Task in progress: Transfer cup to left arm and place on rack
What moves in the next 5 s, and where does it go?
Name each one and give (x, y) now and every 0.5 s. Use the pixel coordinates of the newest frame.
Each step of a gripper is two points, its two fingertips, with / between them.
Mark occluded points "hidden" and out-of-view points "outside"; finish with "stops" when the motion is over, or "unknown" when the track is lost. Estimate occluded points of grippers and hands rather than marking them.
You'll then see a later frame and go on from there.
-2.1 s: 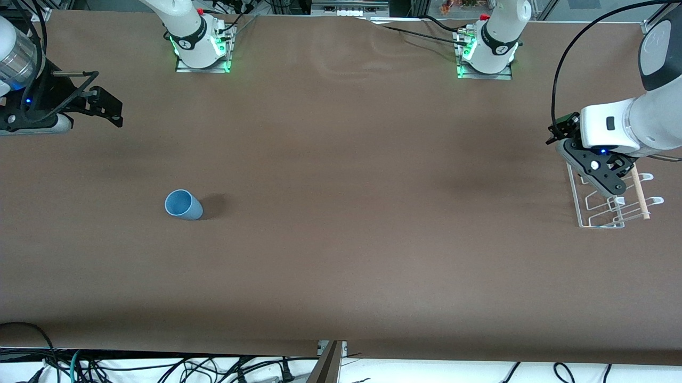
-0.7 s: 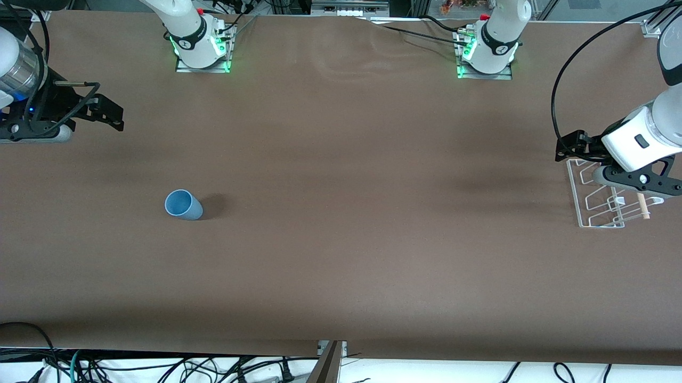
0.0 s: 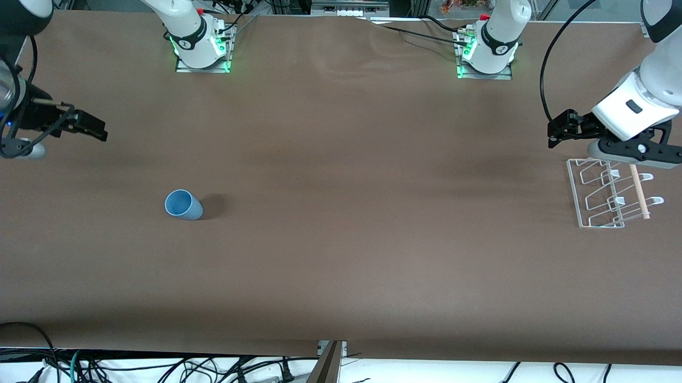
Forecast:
blue plastic cup: (183, 204) (183, 204) (183, 204) (183, 204) (185, 205) (185, 205) (187, 198) (226, 180) (321, 143) (430, 102) (428, 107)
robot's left gripper: (551, 144)/(595, 151) (550, 141)/(592, 147) (555, 140)/(597, 146) (555, 141)/(597, 146) (555, 141)/(597, 146) (555, 141)/(597, 146) (555, 141)/(597, 146) (555, 141)/(597, 146) (544, 140)/(586, 146) (493, 119)/(529, 139) (475, 95)/(493, 134)
robot's right gripper: (63, 135)/(104, 139) (113, 193)/(148, 193) (140, 208)/(172, 204) (150, 206)/(179, 202) (159, 206)/(187, 201) (172, 210)/(182, 209) (177, 201)/(178, 201) (204, 184)/(205, 184) (312, 149)/(313, 150) (428, 100)/(429, 100) (424, 108)/(425, 108)

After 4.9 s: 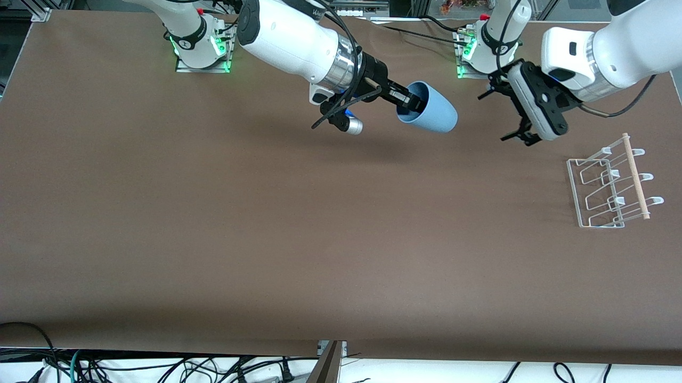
blue plastic cup: (428, 107) (428, 106) (425, 107) (421, 109) (462, 114) (511, 119) hidden hidden hidden (655, 183) (646, 188)
robot's left gripper: (481, 98)/(501, 136) (449, 96)/(459, 138) (418, 97)/(424, 135) (416, 100)/(422, 136) (431, 97)/(435, 131) (502, 99)/(508, 131) (576, 117)/(588, 146) (627, 142)/(641, 169) (653, 154)/(669, 180) (646, 170)/(660, 196) (638, 178)/(651, 202)
robot's right gripper: (424, 108)/(425, 108) (424, 107)/(425, 108) (423, 108)/(424, 109) (421, 110)/(423, 111) (408, 96)/(429, 106) (315, 112)/(334, 132) (153, 102)/(163, 121) (114, 113)/(136, 128) (108, 122)/(140, 128) (96, 123)/(134, 121) (97, 121)/(135, 119)

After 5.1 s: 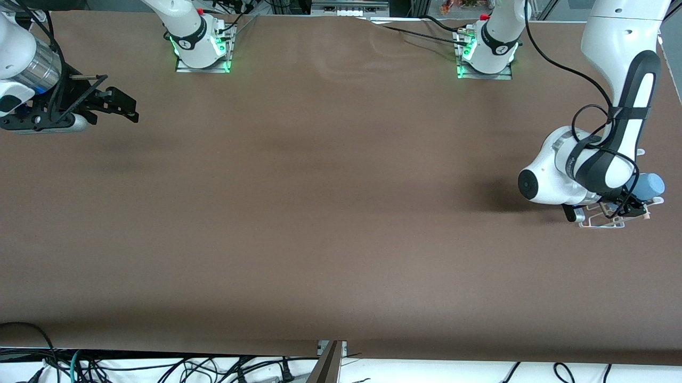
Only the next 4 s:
blue plastic cup: (645, 188) (650, 192) (635, 198) (609, 204) (600, 203) stops
robot's left gripper: (638, 178)/(651, 202) (643, 183)/(656, 207) (645, 185)/(657, 209) (640, 182)/(655, 212) (633, 176)/(659, 202) (595, 175)/(632, 193) (578, 166)/(618, 181) (557, 154)/(600, 164) (557, 154)/(599, 158)
robot's right gripper: (97, 121)/(135, 119) (97, 120)/(135, 119) (98, 117)/(136, 115) (98, 116)/(136, 114) (100, 110)/(138, 108) (95, 108)/(134, 105) stops

